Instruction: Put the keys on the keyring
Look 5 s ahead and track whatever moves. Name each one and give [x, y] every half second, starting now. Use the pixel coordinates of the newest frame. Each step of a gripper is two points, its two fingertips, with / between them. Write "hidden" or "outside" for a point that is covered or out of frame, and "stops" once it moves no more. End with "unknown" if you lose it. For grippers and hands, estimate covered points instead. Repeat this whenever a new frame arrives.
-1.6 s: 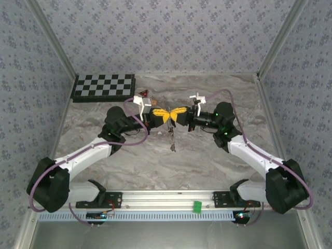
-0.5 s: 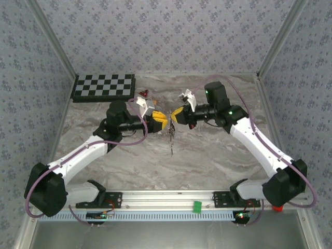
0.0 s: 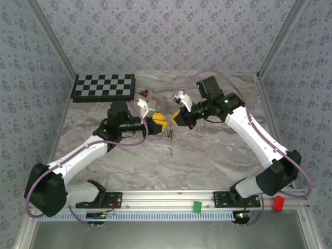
metal keyring with chain and charms: [171, 134] [170, 135] [170, 135] [169, 135] [169, 133] [169, 128] [169, 124] [170, 125] [169, 125] stops
black-headed key: [172, 128] [172, 129] [171, 130] [171, 129] [171, 127] [171, 122] [171, 118] stops
robot's left gripper: [165, 119]/[167, 123] [165, 119]/[167, 123] [166, 120]/[167, 124] [167, 123]/[168, 123] [168, 121]/[168, 122] [168, 116]/[168, 116] [167, 111]/[167, 111] stops
robot's right gripper: [172, 121]/[172, 121] [171, 122]/[171, 122] [169, 124]/[169, 124] [169, 124]/[169, 124] [172, 126]/[173, 122] [177, 121]/[180, 117] [178, 116]/[181, 112] [173, 113]/[175, 110] [171, 115]/[172, 113] [168, 120]/[169, 119] [173, 121]/[174, 119]

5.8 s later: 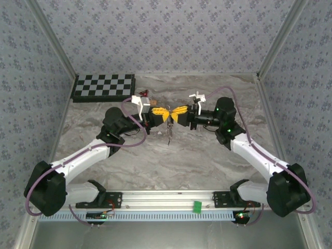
metal keyring with chain and charms: [170, 126] [170, 126] [168, 126] [164, 127] [173, 127] [169, 128] [170, 126] [171, 129] [171, 132] [172, 135] [170, 135]
black-headed key: [172, 119] [172, 119] [171, 119] [169, 119] [171, 119] [171, 119] [172, 119] [172, 121] [173, 124] [173, 126] [173, 128]
robot's left gripper: [168, 111]/[168, 112] [168, 111]/[168, 111] [168, 111]/[168, 111] [168, 111]/[168, 111] [168, 111]/[169, 111] [169, 111]/[169, 111] [169, 111]/[169, 111] [169, 111]/[169, 112] [165, 112]/[167, 115] [165, 116]/[166, 120] [166, 117]/[168, 121]
robot's right gripper: [172, 115]/[172, 113] [172, 115]/[172, 114] [172, 116]/[172, 115] [170, 118]/[170, 117] [172, 120]/[173, 116] [177, 114]/[179, 110] [171, 113]/[172, 111] [172, 114]/[172, 114] [173, 111]/[173, 111] [172, 122]/[172, 122] [172, 122]/[172, 122]

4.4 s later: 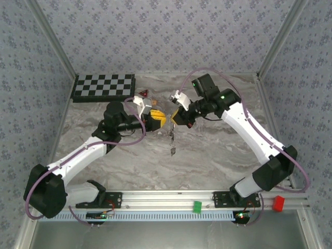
metal keyring with chain and charms: [172, 135] [171, 135] [169, 134] [170, 133] [168, 135] [169, 135] [171, 134] [171, 130] [172, 128] stops
robot's left gripper: [165, 115]/[166, 118] [166, 116]/[168, 121] [167, 117]/[169, 122] [168, 120]/[168, 121] [167, 118]/[168, 121] [169, 122]/[169, 122] [169, 120]/[169, 120] [169, 116]/[169, 116] stops
robot's right gripper: [172, 120]/[172, 120] [172, 123]/[172, 123] [171, 121]/[171, 121] [170, 121]/[170, 121] [170, 122]/[170, 122] [170, 123]/[170, 123] [174, 125]/[177, 119] [179, 117]/[181, 114] [176, 114]/[178, 110] [176, 117]/[176, 116] [173, 121]/[173, 121]

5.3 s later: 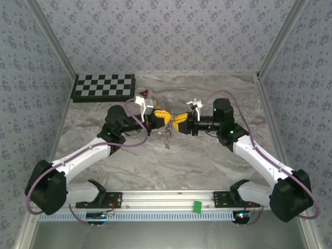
metal keyring with chain and charms: [169, 128] [170, 128] [170, 129] [172, 131] [173, 135] [171, 137] [169, 139] [174, 135] stops
black-headed key: [173, 123] [173, 125] [173, 126] [175, 128] [177, 131] [178, 132] [178, 132] [175, 126] stops
robot's left gripper: [170, 115]/[171, 115] [171, 115]/[171, 115] [170, 114]/[170, 114] [167, 112]/[169, 117] [169, 117]/[170, 122] [171, 120]/[172, 124] [172, 123]/[172, 123] [173, 121]/[173, 121] stops
robot's right gripper: [173, 124]/[174, 121] [172, 123]/[174, 118] [171, 121]/[171, 121] [173, 121]/[173, 121] [173, 124]/[173, 124] [173, 126]/[173, 126] [174, 127]/[174, 127] [180, 125]/[182, 121] [180, 119]/[182, 115] [179, 122]/[183, 114] [177, 124]/[184, 113]

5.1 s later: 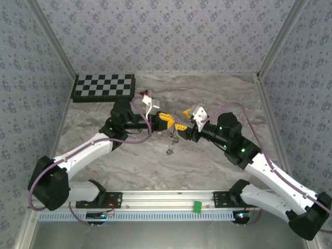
metal keyring with chain and charms: [173, 135] [174, 135] [175, 134] [176, 132] [177, 129] [177, 125] [176, 123] [176, 124] [176, 125] [176, 125] [173, 125]
black-headed key: [176, 127] [175, 126] [177, 126] [178, 125] [179, 124] [179, 119] stops
robot's left gripper: [174, 120]/[174, 120] [174, 120]/[174, 121] [175, 121]/[175, 121] [176, 122]/[176, 122] [176, 119]/[176, 119] [176, 114]/[176, 114] [175, 109]/[175, 110] stops
robot's right gripper: [176, 124]/[183, 114] [174, 125]/[182, 115] [178, 118]/[187, 109] [187, 108]/[197, 101] [186, 116]/[192, 110] [182, 119]/[185, 114] [183, 113]/[185, 108] [183, 111]/[184, 107] [182, 113]/[182, 110] [180, 112]/[180, 112] [179, 114]/[179, 114]

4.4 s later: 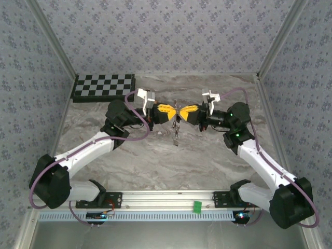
metal keyring with chain and charms: [176, 125] [174, 125] [171, 125] [173, 125] [173, 127] [173, 126] [173, 126] [173, 130] [173, 133] [173, 136] [171, 135]
black-headed key: [178, 118] [178, 118] [177, 118] [179, 119] [178, 119] [178, 119] [178, 119] [178, 122] [177, 126] [176, 129] [176, 129]
robot's left gripper: [175, 110]/[175, 110] [176, 110]/[176, 110] [176, 109]/[176, 109] [177, 109]/[177, 110] [177, 110]/[177, 110] [177, 110]/[178, 110] [177, 107]/[177, 110] [172, 110]/[173, 114] [172, 116]/[173, 120] [174, 117]/[174, 121] [175, 122]/[175, 122]
robot's right gripper: [180, 112]/[180, 112] [179, 113]/[179, 113] [178, 114]/[178, 112] [184, 114]/[185, 111] [179, 115]/[180, 112] [179, 114]/[179, 112] [179, 113]/[179, 113] [178, 117]/[178, 117] [178, 121]/[178, 121] [177, 123]/[177, 123] [177, 124]/[177, 124]

